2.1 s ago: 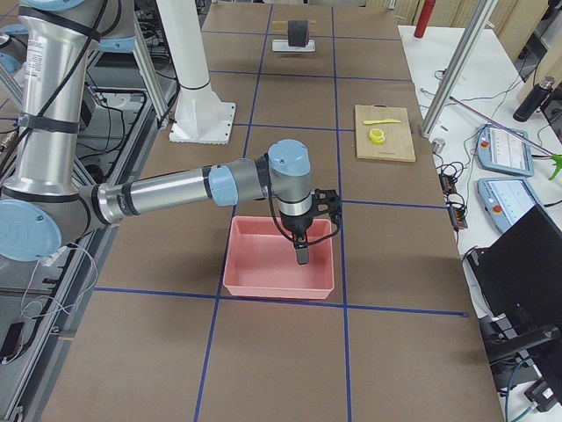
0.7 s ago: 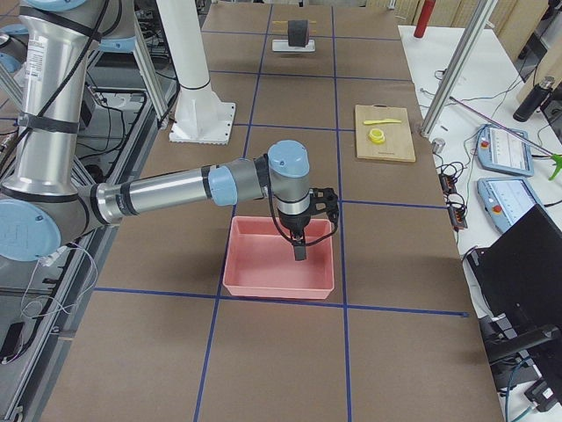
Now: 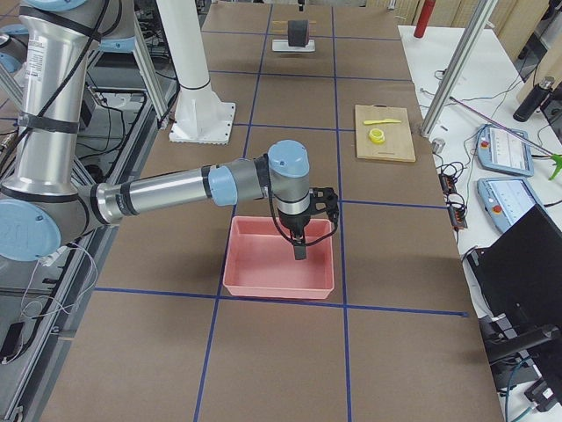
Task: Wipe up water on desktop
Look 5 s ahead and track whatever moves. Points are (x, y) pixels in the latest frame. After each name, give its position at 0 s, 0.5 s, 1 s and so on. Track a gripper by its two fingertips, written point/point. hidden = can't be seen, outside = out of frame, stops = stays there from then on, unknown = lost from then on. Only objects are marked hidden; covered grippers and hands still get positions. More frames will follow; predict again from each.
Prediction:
dark gray cloth: (298, 33) (298, 33) (298, 33) (298, 33) (298, 33) (299, 31) (305, 45) (313, 63) (317, 79) (316, 87) (314, 96)
robot's left gripper: (301, 7)/(300, 13) (301, 13)/(301, 19) (299, 20)/(299, 24) (298, 23)/(298, 24) (298, 23)/(298, 23) (298, 22)/(298, 23) (310, 21)/(310, 21) (318, 45)/(319, 45) (318, 72)/(319, 72) (318, 87)/(318, 87) (317, 90)/(317, 90)
robot's right gripper: (296, 230)/(301, 257) (296, 229)/(300, 256) (296, 228)/(300, 255) (295, 228)/(300, 255) (295, 227)/(300, 255) (296, 223)/(301, 250) (299, 203)/(308, 229) (294, 170)/(305, 195) (299, 131)/(311, 153) (298, 98)/(309, 115) (288, 90)/(298, 104)

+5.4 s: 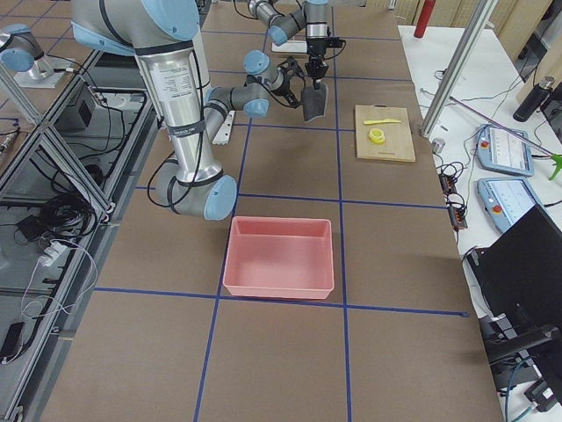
dark gray cloth: (313, 102) (310, 102) (306, 103) (304, 102) (299, 109) (291, 120) (275, 141) (275, 143) (277, 144) (280, 147) (282, 157)
robot's left gripper: (315, 91)/(315, 91) (311, 91)/(311, 91) (308, 92)/(308, 92) (306, 93)/(307, 93) (303, 89)/(309, 90) (305, 72)/(317, 72) (307, 68)/(318, 65) (309, 64)/(321, 62) (313, 48)/(326, 45) (318, 35)/(329, 33) (321, 16)/(327, 16)
robot's right gripper: (290, 93)/(298, 106) (292, 94)/(300, 105) (294, 95)/(300, 104) (296, 99)/(297, 100) (295, 98)/(296, 99) (286, 112)/(286, 113) (270, 133)/(270, 134) (273, 170)/(273, 171) (278, 165)/(278, 165) (278, 131)/(278, 131) (279, 128)/(279, 129)

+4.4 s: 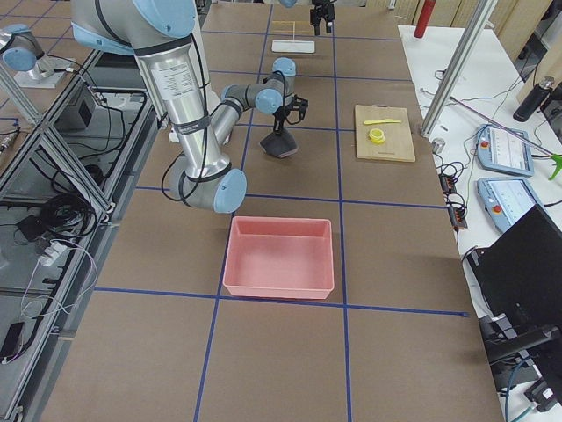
dark gray cloth: (279, 145) (282, 155) (285, 165) (285, 178) (279, 169) (280, 176) (280, 184) (280, 188) (280, 176) (280, 171) (280, 166)
robot's left gripper: (317, 37)/(328, 35) (322, 18)/(328, 18) (323, 1)/(323, 4) outside stops
robot's right gripper: (278, 135)/(278, 136) (278, 124)/(278, 125) (282, 169)/(282, 170) (284, 181)/(284, 182) (273, 143)/(273, 144) (269, 136)/(269, 137) (275, 170)/(275, 171) (277, 175)/(277, 176) (272, 136)/(272, 137) (276, 143)/(276, 144) (278, 182)/(278, 183)

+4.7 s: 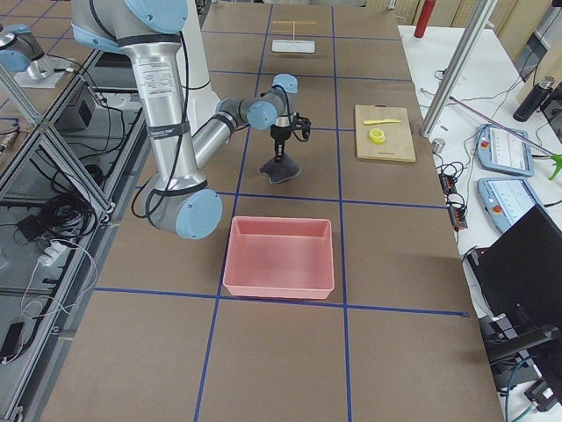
dark gray cloth: (280, 169) (280, 164) (280, 158) (283, 162) (290, 176) (290, 210) (290, 242) (288, 256) (287, 266) stops
robot's right gripper: (277, 161)/(277, 162) (279, 182)/(279, 183) (278, 143)/(278, 144) (282, 130)/(282, 131) (286, 162)/(286, 163) (293, 197)/(293, 199) (286, 222)/(287, 230) (280, 221)/(282, 246) (277, 226)/(280, 253) (278, 231)/(281, 258) (280, 232)/(283, 259)

